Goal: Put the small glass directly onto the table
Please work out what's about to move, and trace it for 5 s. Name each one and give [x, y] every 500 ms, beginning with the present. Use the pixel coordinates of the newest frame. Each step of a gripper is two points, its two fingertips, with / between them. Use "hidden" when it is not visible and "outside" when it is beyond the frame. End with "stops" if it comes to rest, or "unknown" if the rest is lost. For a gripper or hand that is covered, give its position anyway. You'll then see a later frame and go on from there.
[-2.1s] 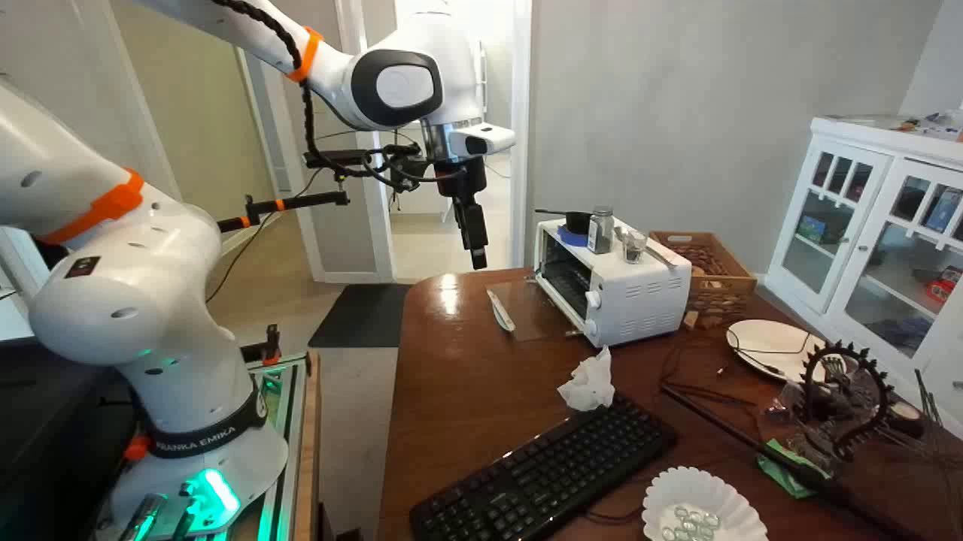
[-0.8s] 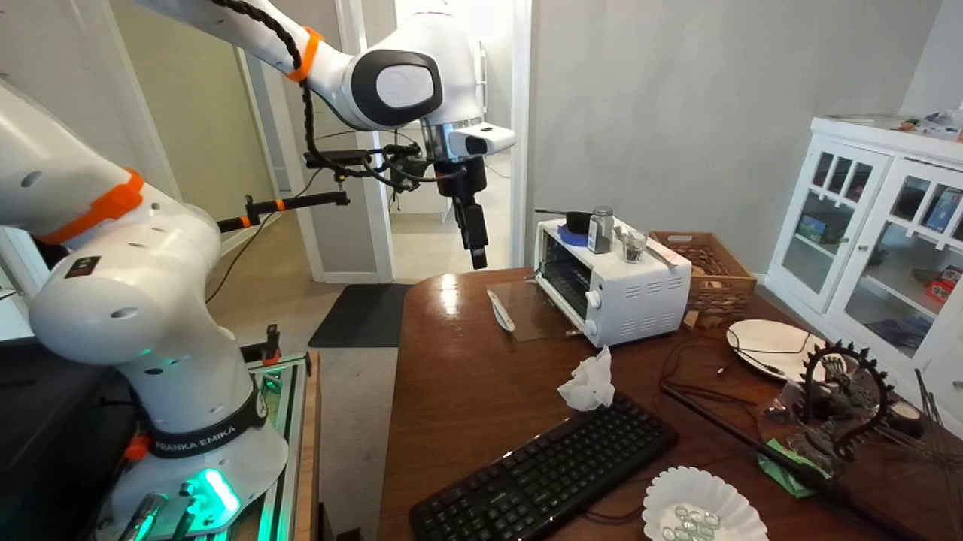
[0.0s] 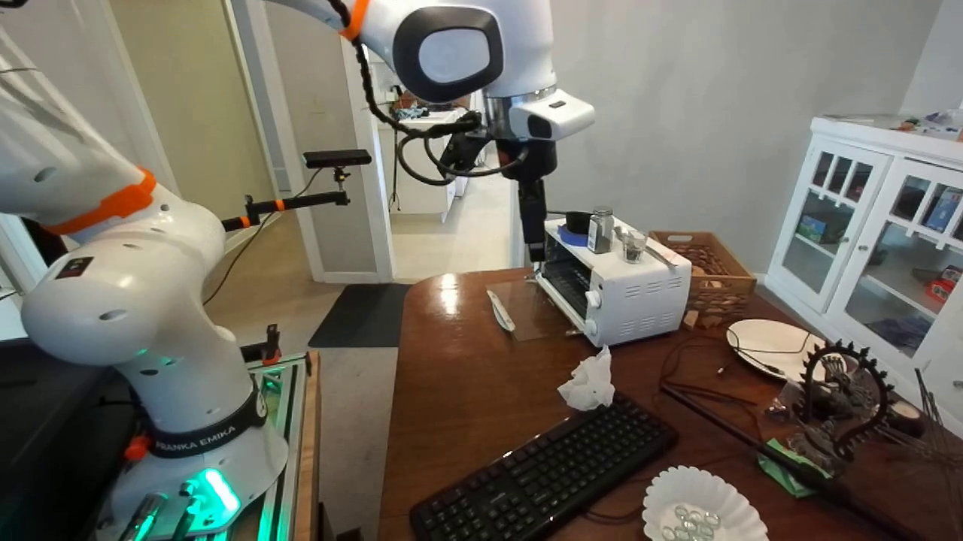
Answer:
gripper: [539, 261]/[537, 232] [609, 246]/[611, 209] [610, 246]/[613, 209] [668, 244]/[667, 201] [648, 229]/[646, 188] [650, 221]/[647, 180] [661, 234]/[672, 195] [666, 221]/[693, 190] [646, 213]/[674, 189] [632, 232]/[660, 212] [629, 237]/[658, 218]

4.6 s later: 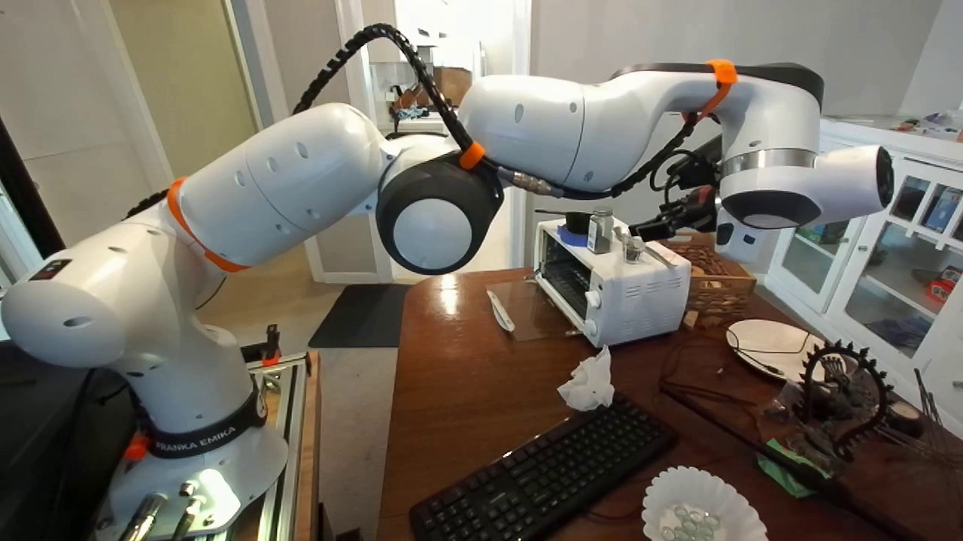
small clear glass: [633, 248] [633, 248] [633, 248] [633, 248] [633, 248] [633, 248] [632, 248] [627, 249] [626, 248] [612, 248] [597, 248]
gripper: [631, 234]/[659, 215] [628, 240]/[656, 221] [622, 249]/[653, 233] [619, 246]/[650, 232] [618, 246]/[648, 232] [614, 246]/[645, 236] [615, 252]/[647, 244] [613, 252]/[637, 246] [615, 251]/[633, 247] [612, 242]/[629, 236] [588, 249]/[601, 242]

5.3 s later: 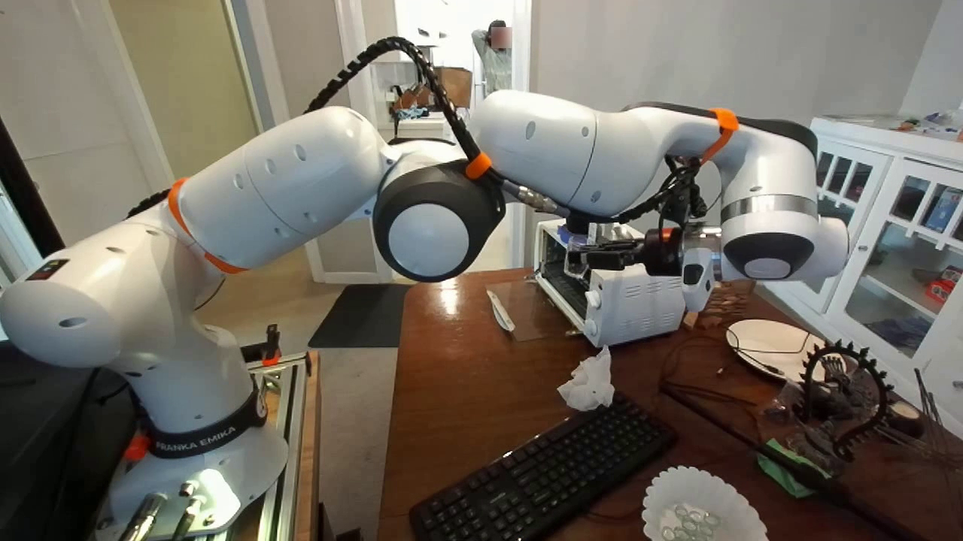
small clear glass: [576, 263] [575, 275] [567, 298] [555, 327] [543, 355] [549, 368] [548, 368] [546, 366] [543, 366] [539, 365] [536, 360]
gripper: [569, 261]/[579, 255] [568, 279]/[580, 273] [564, 283]/[576, 278] [542, 319]/[553, 315] [535, 352]/[548, 347] [541, 367]/[556, 362] [537, 365]/[553, 358] [538, 360]/[554, 352] [535, 350]/[553, 341] [528, 345]/[547, 334] [524, 341]/[543, 331]

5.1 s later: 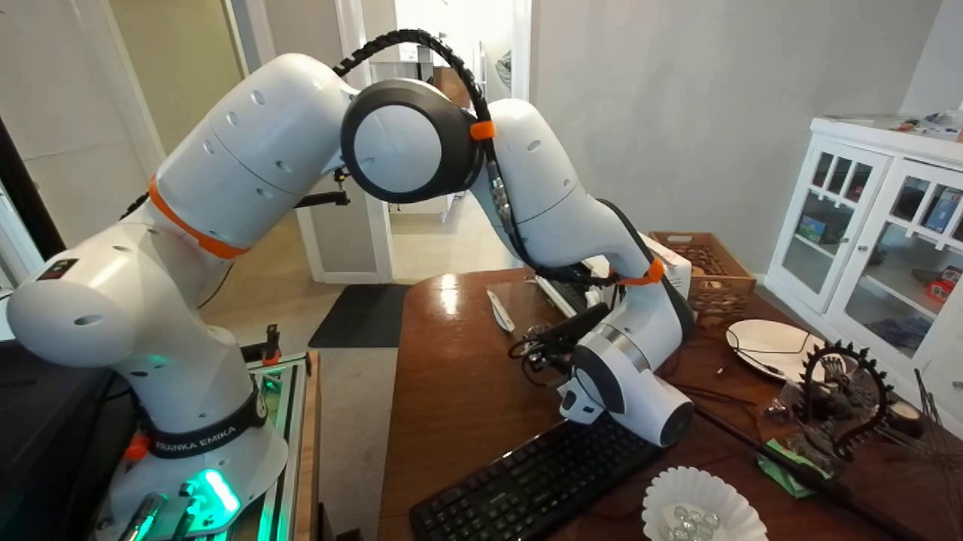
small clear glass: [536, 359] [531, 347] [534, 359] [537, 374] [539, 383] [540, 377] [542, 371] [541, 370] [540, 370] stops
gripper: [523, 340]/[543, 330] [514, 326]/[533, 316] [511, 337]/[530, 329] [509, 349]/[529, 344] [514, 358]/[534, 356] [525, 370]/[546, 367] [528, 364]/[548, 361] [525, 364]/[545, 359] [526, 362]/[546, 356] [528, 356]/[548, 349] [523, 353]/[544, 346]

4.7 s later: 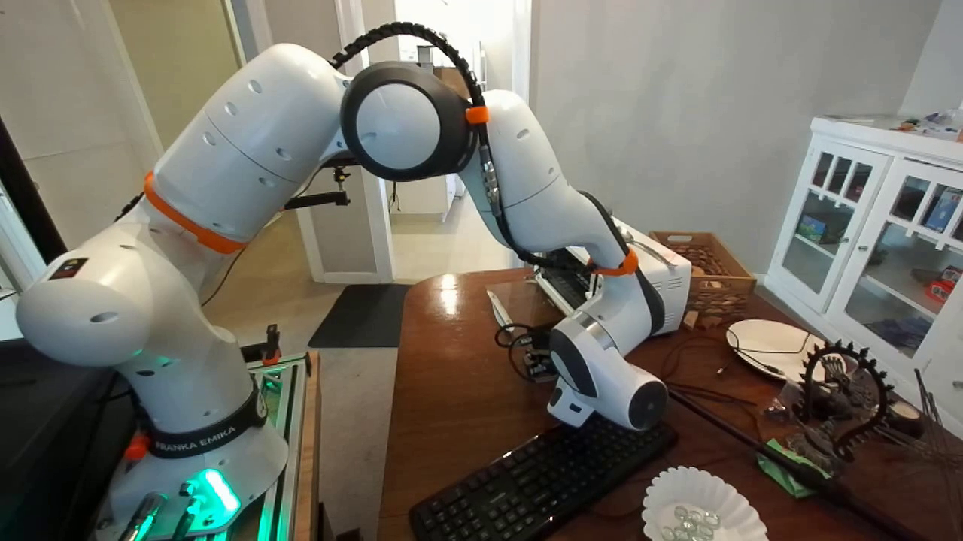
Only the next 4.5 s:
gripper: [527, 355]/[547, 348] [523, 352]/[543, 345] [520, 351]/[541, 344] [519, 351]/[539, 346] [520, 353]/[541, 348] [522, 356]/[543, 351] [523, 357]/[544, 353] [519, 358]/[555, 350] [514, 366]/[551, 364] [524, 377]/[568, 378]

